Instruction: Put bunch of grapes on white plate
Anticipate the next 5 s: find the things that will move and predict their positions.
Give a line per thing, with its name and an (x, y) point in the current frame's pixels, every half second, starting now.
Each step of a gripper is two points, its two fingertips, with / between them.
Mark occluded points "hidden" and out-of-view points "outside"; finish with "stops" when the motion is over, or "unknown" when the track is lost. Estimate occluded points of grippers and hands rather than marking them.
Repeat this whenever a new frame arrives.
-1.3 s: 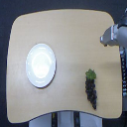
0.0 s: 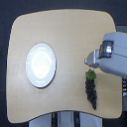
bunch of dark grapes: (91, 88) (92, 88) (92, 88) (93, 88) (93, 88) (93, 89) (93, 88) (92, 87) (92, 87) (92, 86) (89, 83)
robot gripper: (89, 65)/(105, 66) (88, 71)/(103, 72) (86, 78)/(101, 78) (87, 83)/(99, 83) (87, 83)/(98, 83) (88, 83)/(97, 83) (87, 83)/(96, 83) (87, 83)/(94, 82) (87, 82)/(94, 81) (88, 81)/(94, 81) (85, 78)/(91, 78)

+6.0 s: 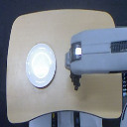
bunch of dark grapes: (75, 70) (56, 68) (39, 68) (35, 70) (38, 68) (40, 67) (42, 67) stops
robot gripper: (71, 65)/(77, 65) (52, 63)/(58, 63) (36, 63)/(42, 63) (32, 65)/(38, 64) (35, 63)/(41, 63) (37, 62)/(43, 61) (37, 62)/(45, 61) (34, 64)/(48, 63) (31, 60)/(46, 60) (28, 57)/(44, 56) (24, 54)/(42, 53)

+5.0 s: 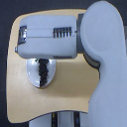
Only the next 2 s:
robot gripper: (24, 54)/(42, 53) (29, 53)/(47, 52) (34, 52)/(53, 52) (61, 56)/(79, 57) (85, 50)/(103, 52)

